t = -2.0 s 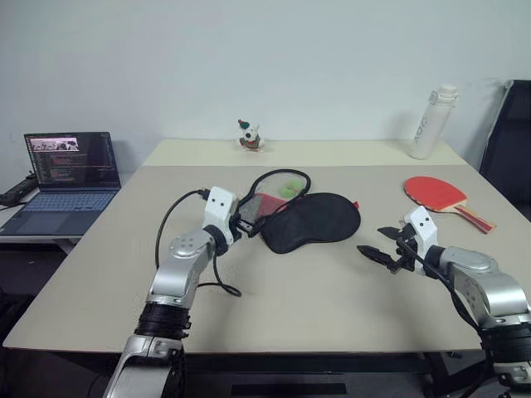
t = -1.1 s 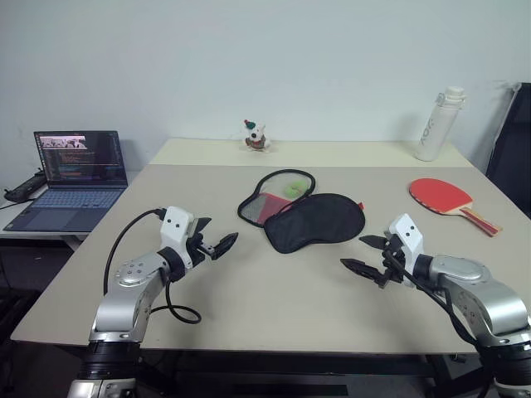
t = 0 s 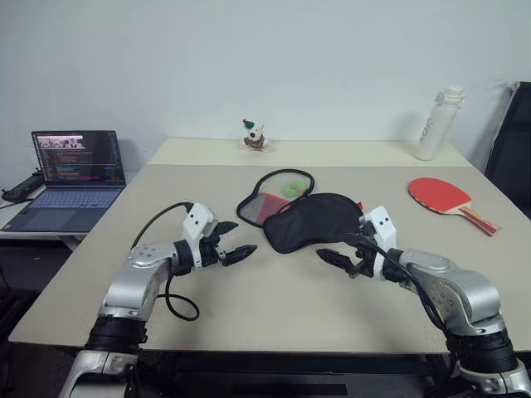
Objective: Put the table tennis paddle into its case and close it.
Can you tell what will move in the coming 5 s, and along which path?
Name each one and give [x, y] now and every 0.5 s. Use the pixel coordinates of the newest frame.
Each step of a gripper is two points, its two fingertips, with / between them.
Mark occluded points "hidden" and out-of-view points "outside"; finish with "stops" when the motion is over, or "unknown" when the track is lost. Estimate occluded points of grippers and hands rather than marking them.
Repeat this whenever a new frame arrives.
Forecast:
red and black paddle case: [302, 211] [300, 211] [300, 211] [304, 213] [309, 214] [310, 214] [309, 214] [307, 214] [305, 216] [314, 225] [325, 232]
green plush zipper charm: [294, 189] [292, 189] [290, 189] [291, 189] [291, 189] [290, 189] [288, 188] [286, 188] [286, 188] [290, 194] [295, 201]
left gripper: [238, 225]/[257, 246] [260, 239]/[277, 259] [276, 247]/[293, 266] [294, 244]/[310, 260] [312, 240]/[327, 255] [301, 233]/[317, 248] [271, 223]/[286, 239] [253, 218]/[266, 234] [254, 221]/[265, 239] [263, 222]/[276, 239] [269, 224]/[282, 241]
right gripper: [342, 240]/[316, 251] [353, 241]/[330, 257] [362, 243]/[341, 262] [367, 241]/[346, 259] [371, 239]/[350, 257] [364, 236]/[344, 252] [342, 234]/[327, 247] [322, 233]/[312, 241] [316, 239]/[314, 241] [334, 248]/[332, 250] [358, 255]/[358, 257]

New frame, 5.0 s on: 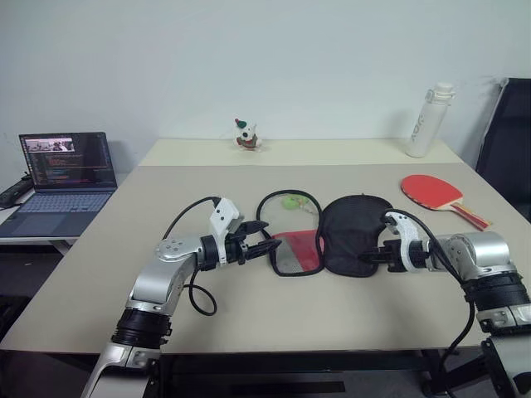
red table tennis paddle: [439, 197] [440, 197] [440, 197] [440, 197] [440, 197] [440, 197] [440, 197] [440, 197] [438, 201] [434, 211] [430, 221]
left gripper: [269, 224]/[282, 241] [268, 223]/[281, 241] [267, 223]/[281, 241] [269, 223]/[283, 240] [294, 213]/[305, 232] [307, 211]/[319, 230] [305, 209]/[319, 228] [296, 210]/[309, 228] [292, 210]/[305, 228] [286, 209]/[300, 227] [281, 209]/[295, 226]
right gripper: [358, 255]/[358, 257] [366, 252]/[365, 255] [370, 249]/[369, 251] [412, 231]/[390, 238] [471, 199]/[443, 228] [481, 196]/[450, 220] [477, 200]/[446, 214] [459, 209]/[431, 215] [441, 211]/[416, 219] [433, 214]/[410, 222] [425, 217]/[403, 226]

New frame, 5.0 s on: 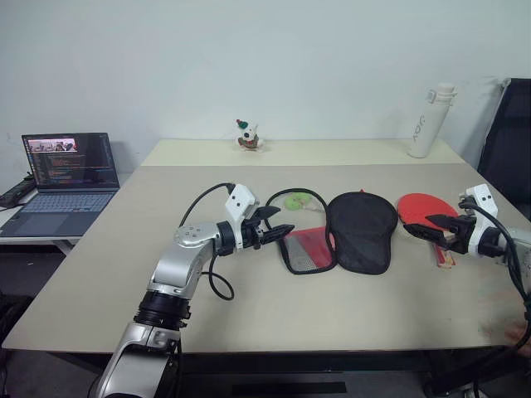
red table tennis paddle: [430, 221] [431, 221] [426, 220] [421, 218] [446, 194] [410, 185] [359, 204] [361, 217] [362, 220] stops
left gripper: [281, 209]/[295, 226] [279, 211]/[292, 228] [279, 211]/[292, 229] [279, 211]/[292, 230] [268, 216]/[281, 235] [264, 217]/[277, 236] [264, 217]/[277, 235] [264, 216]/[278, 235] [264, 216]/[277, 234] [261, 215]/[275, 233] [267, 226]/[268, 229]
right gripper: [425, 217]/[403, 226] [445, 227]/[417, 232] [441, 234]/[420, 238] [433, 234]/[422, 239] [451, 216]/[444, 219] [414, 209]/[407, 211] [368, 225]/[360, 227] [370, 238]/[362, 240] [369, 240]/[359, 243] [369, 214]/[348, 222] [359, 218]/[337, 238]

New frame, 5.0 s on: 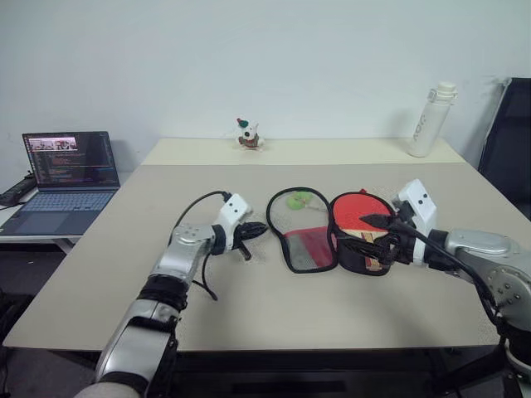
red and black paddle case: [332, 231] [334, 231] [348, 226] [362, 226] [363, 231] [356, 231] [348, 230] [305, 250] [310, 283] stops
red table tennis paddle: [363, 222] [365, 222] [367, 222] [367, 222] [366, 222] [358, 221] [349, 221] [306, 240] [311, 267] stops
green plush zipper charm: [299, 200] [300, 200] [302, 199] hidden [300, 199] [294, 199] [288, 200] [276, 206] [270, 228] stops
left gripper: [267, 226]/[268, 229] [280, 240]/[281, 242] [322, 216]/[323, 220] [322, 205]/[322, 207] [292, 207]/[293, 210] [283, 215]/[284, 218] [275, 223]/[275, 226] [251, 273]/[252, 275] [253, 273]/[253, 275] [253, 271]/[253, 274] [248, 251]/[249, 254]
right gripper: [359, 218]/[337, 238] [379, 220]/[358, 240] [405, 216]/[381, 235] [411, 212]/[386, 233] [408, 207]/[383, 233] [384, 222]/[371, 237] [360, 237]/[358, 240] [316, 259]/[315, 262] [326, 291]/[325, 294] [332, 288]/[331, 291] [363, 253]/[345, 266]

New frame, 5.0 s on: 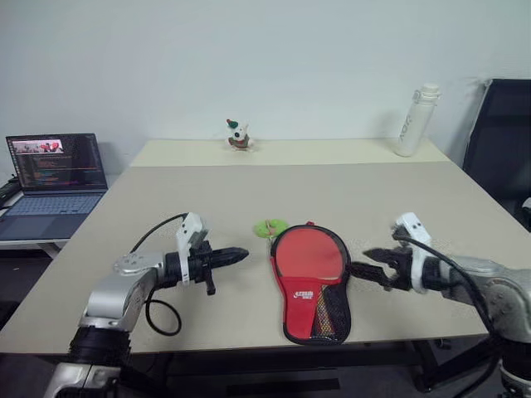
green plush zipper charm: [271, 229] [275, 228] [274, 228] [272, 228] [270, 228] [275, 229] [280, 204] [325, 207] [343, 217] [338, 230] [333, 229]
left gripper: [248, 251]/[249, 254] [251, 232]/[251, 235] [258, 217]/[273, 232] [266, 223]/[281, 240] [262, 223]/[274, 237] [273, 233]/[275, 235] [278, 211]/[280, 214] [321, 213]/[322, 216] [339, 213]/[344, 218] [331, 202]/[343, 212] [304, 194]/[317, 206]
right gripper: [363, 253]/[345, 266] [322, 248]/[301, 265] [316, 249]/[295, 265] [314, 249]/[292, 264] [314, 248]/[292, 264] [313, 247]/[294, 260] [308, 250]/[288, 264] [304, 253]/[284, 267] [302, 255]/[282, 269] [306, 254]/[286, 269] [320, 255]/[299, 272]

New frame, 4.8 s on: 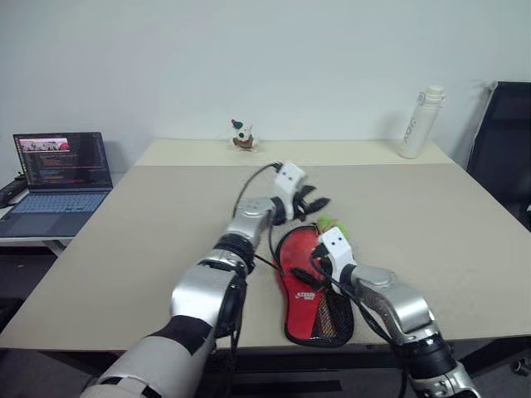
red and black paddle case: [314, 284] [318, 284] [317, 284] [316, 284] [317, 284] [318, 284] [322, 284] [330, 286] [336, 287] stops
red table tennis paddle: [315, 268] [319, 268] [318, 268] [318, 268] [318, 268] [319, 268] [324, 269] [331, 271] [337, 272] stops
green plush zipper charm: [331, 229] [335, 230] [333, 229] [331, 229] [329, 228] [327, 226] [352, 221] [380, 254] [392, 287] [392, 315] [392, 349]
left gripper: [316, 187]/[330, 200] [286, 204]/[296, 215] [301, 235]/[309, 250] [314, 260]/[319, 278] [314, 260]/[320, 278] [316, 260]/[323, 278] [319, 260]/[326, 279] [326, 262]/[333, 281] [334, 263]/[341, 283] [344, 265]/[350, 286] [351, 267]/[357, 289]
right gripper: [311, 253]/[290, 269] [333, 258]/[312, 275] [339, 239]/[322, 258] [341, 227]/[325, 249] [337, 228]/[329, 241] [334, 231]/[332, 235] [360, 225]/[358, 228] [387, 259]/[384, 262] [398, 290]/[395, 294] [400, 317]/[396, 322] [399, 349]/[395, 356]

